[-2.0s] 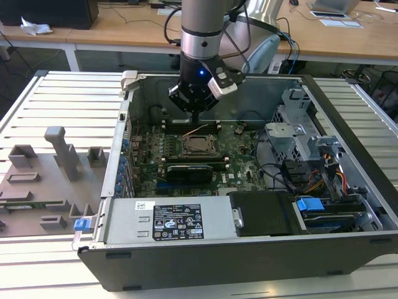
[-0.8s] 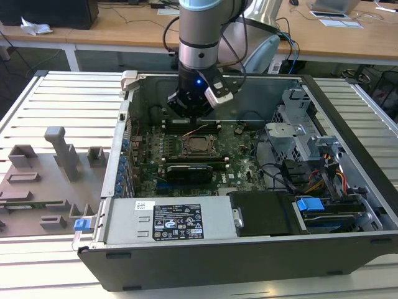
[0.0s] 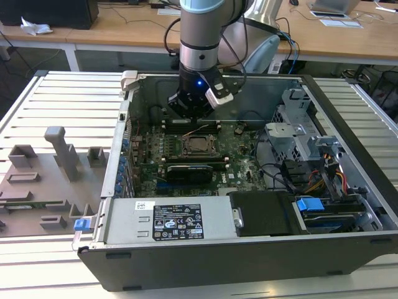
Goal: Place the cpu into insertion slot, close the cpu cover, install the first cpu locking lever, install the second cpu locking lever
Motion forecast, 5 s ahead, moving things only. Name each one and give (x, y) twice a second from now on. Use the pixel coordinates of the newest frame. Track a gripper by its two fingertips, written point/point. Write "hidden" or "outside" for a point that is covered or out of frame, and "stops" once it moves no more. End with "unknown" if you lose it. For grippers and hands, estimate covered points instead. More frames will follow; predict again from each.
gripper: (194, 129)/(193, 129) (199, 130)/(198, 130) (202, 133)/(201, 133) (203, 133)/(203, 133) (203, 133)/(203, 133) (203, 131)/(203, 131) (203, 132)/(203, 132) (204, 133)/(203, 133) (204, 136)/(204, 136) stops

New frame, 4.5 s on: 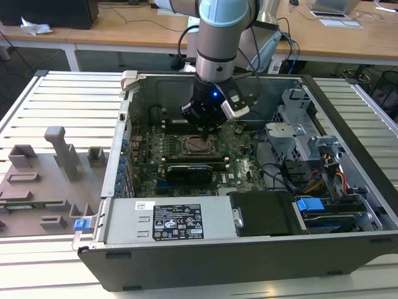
gripper: (204, 137)/(204, 137) (205, 138)/(204, 138) (205, 139)/(205, 139) (205, 138)/(205, 138) (205, 136)/(205, 136) (205, 135)/(205, 135) (206, 133)/(206, 133) (206, 131)/(206, 131) (206, 129)/(206, 129) stops

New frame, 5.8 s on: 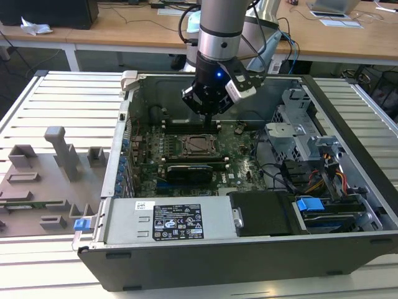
gripper: (207, 126)/(206, 126) (207, 127)/(206, 127) (207, 129)/(207, 129) (207, 132)/(207, 132) (208, 135)/(207, 135) (208, 137)/(208, 137) (208, 139)/(208, 139) (208, 141)/(208, 141) (207, 144)/(207, 145) (202, 147)/(202, 147) (194, 149)/(194, 149)

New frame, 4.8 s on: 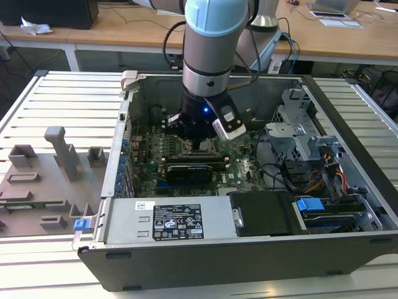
gripper: (197, 147)/(196, 147) (192, 151)/(192, 151) (186, 156)/(186, 156) (181, 156)/(181, 156) (180, 155)/(180, 155) (179, 156)/(179, 156) (179, 156)/(178, 156) (179, 151)/(179, 152) (187, 148)/(187, 148) (200, 147)/(200, 147) (205, 148)/(205, 148)

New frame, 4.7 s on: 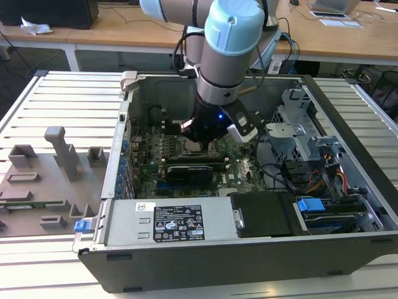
gripper: (204, 148)/(204, 148) (205, 146)/(205, 147) (205, 145)/(204, 145) (206, 138)/(205, 138) (206, 133)/(206, 133) (206, 131)/(206, 131) (207, 130)/(206, 130) (207, 127)/(207, 127) (207, 124)/(207, 124) (208, 122)/(207, 122) (208, 119)/(208, 119)

